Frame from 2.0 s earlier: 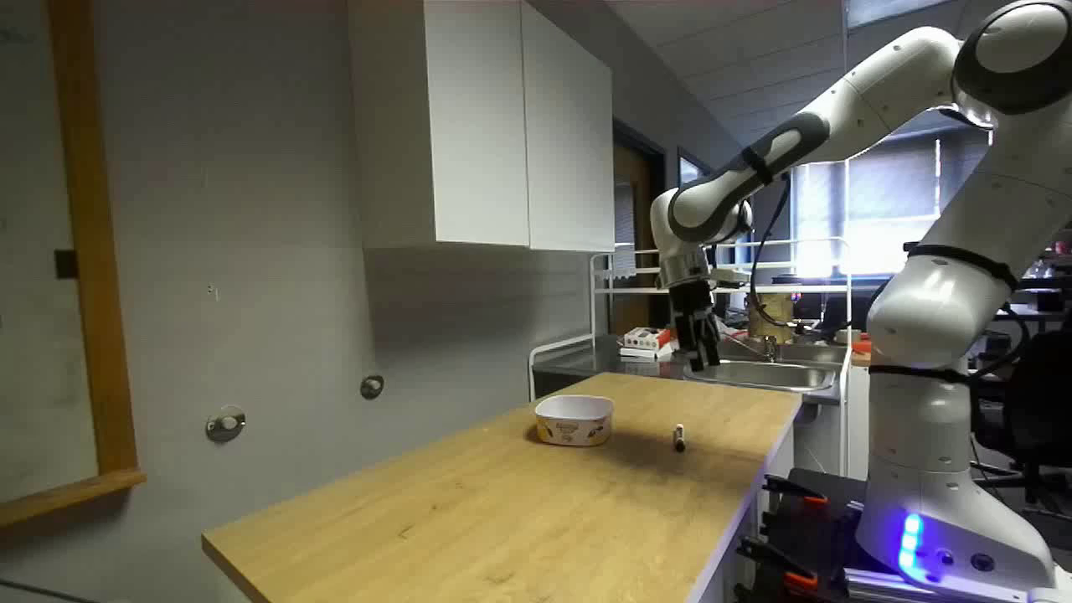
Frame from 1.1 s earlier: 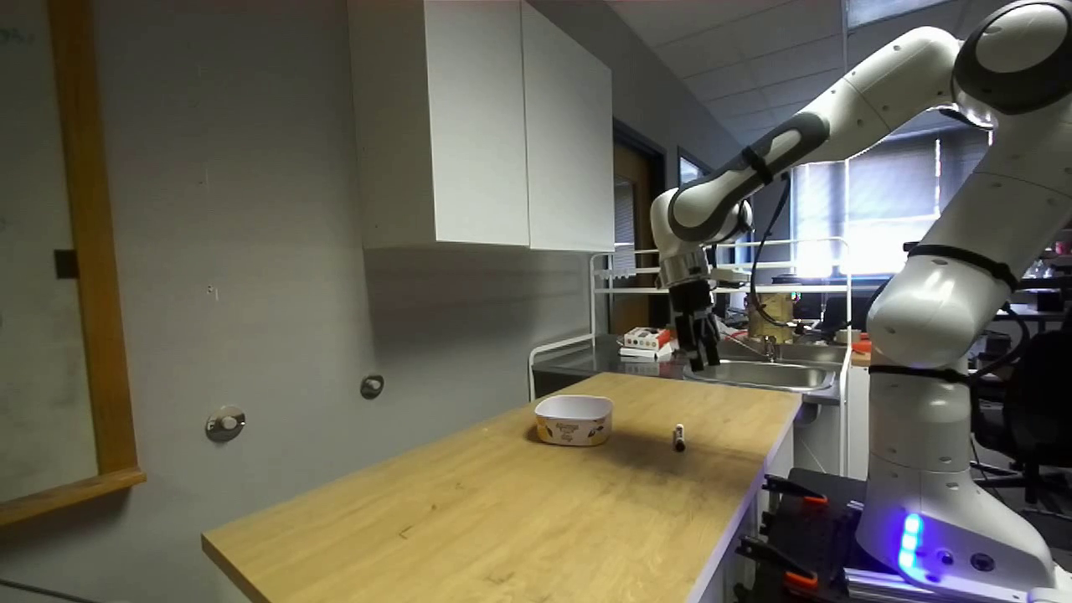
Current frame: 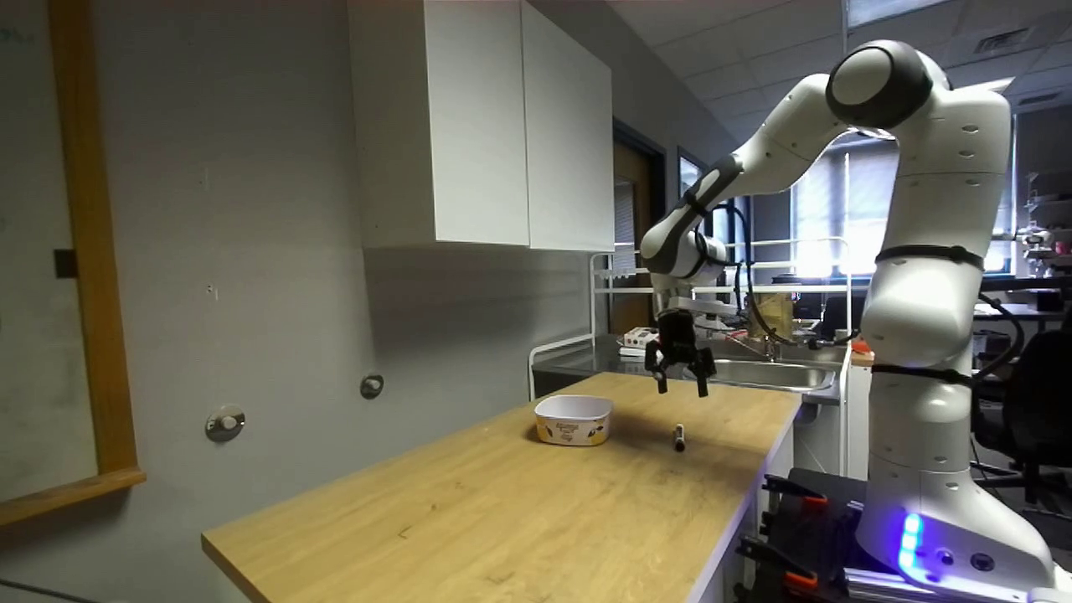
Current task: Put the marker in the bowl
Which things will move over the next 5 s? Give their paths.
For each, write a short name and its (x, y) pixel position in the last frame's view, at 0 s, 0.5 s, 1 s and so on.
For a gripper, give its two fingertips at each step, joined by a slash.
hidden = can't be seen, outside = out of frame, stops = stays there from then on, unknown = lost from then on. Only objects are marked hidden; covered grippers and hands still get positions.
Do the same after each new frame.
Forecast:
black and white marker: (678, 437) (678, 437) (678, 437) (678, 437) (678, 437) (668, 437) (667, 437) (650, 400) (628, 373) (633, 387) (638, 401)
gripper: (701, 399)/(662, 395) (684, 417)/(643, 413) (690, 431)/(651, 430) (693, 434)/(655, 435) (686, 436)/(658, 437) (676, 438)/(666, 439) (674, 437)/(664, 438) (657, 400)/(647, 400) (627, 360)/(618, 359) (601, 348)/(592, 347) (626, 349)/(603, 350)

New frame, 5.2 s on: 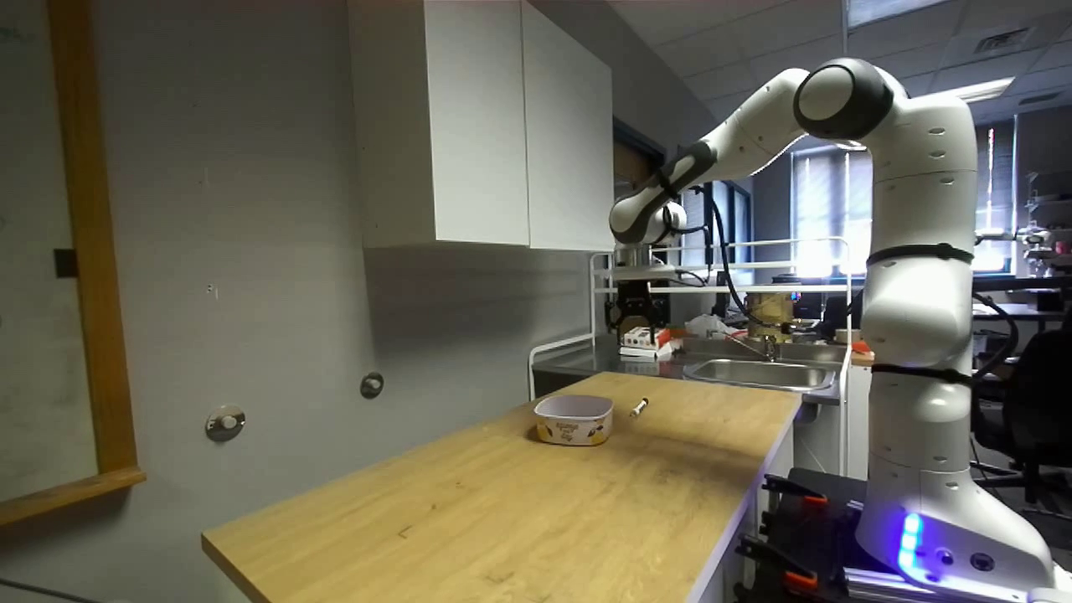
black and white marker: (640, 407) (632, 407) (637, 407) (637, 407) (635, 407) (631, 406) (615, 390) (596, 371) (583, 370) (580, 393) (581, 407)
gripper: (651, 346)/(620, 346) (665, 366)/(630, 364) (654, 402)/(620, 404) (652, 408)/(619, 411) (646, 410)/(628, 412) (639, 408)/(631, 409) (625, 383)/(618, 383) (603, 357)/(595, 357) (584, 371)/(576, 372) (584, 391)/(576, 393) (593, 396)/(574, 404)

